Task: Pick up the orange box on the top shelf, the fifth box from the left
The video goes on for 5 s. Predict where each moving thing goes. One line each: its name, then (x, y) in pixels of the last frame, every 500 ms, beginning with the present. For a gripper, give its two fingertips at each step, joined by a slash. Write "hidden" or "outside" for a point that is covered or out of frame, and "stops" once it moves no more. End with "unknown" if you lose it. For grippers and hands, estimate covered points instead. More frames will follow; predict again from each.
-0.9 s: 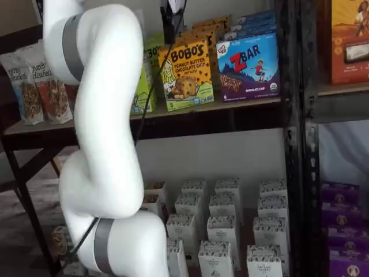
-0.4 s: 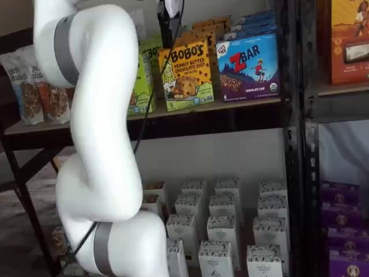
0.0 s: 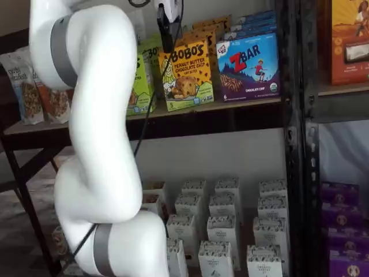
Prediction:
orange-yellow Bobo's box: (186, 74) (186, 74) (186, 74) (186, 74) (186, 74) (186, 74) (186, 74) (186, 74) (186, 74) (184, 72) (175, 67)
robot gripper: (168, 52)/(177, 46) (170, 57)/(178, 50) (174, 61)/(182, 54) (177, 66)/(184, 59) (178, 67)/(185, 61) (180, 68)/(185, 62) (180, 69)/(186, 63) (181, 69)/(186, 64) (181, 69)/(186, 64) (180, 67)/(184, 63) (170, 61)/(176, 57)

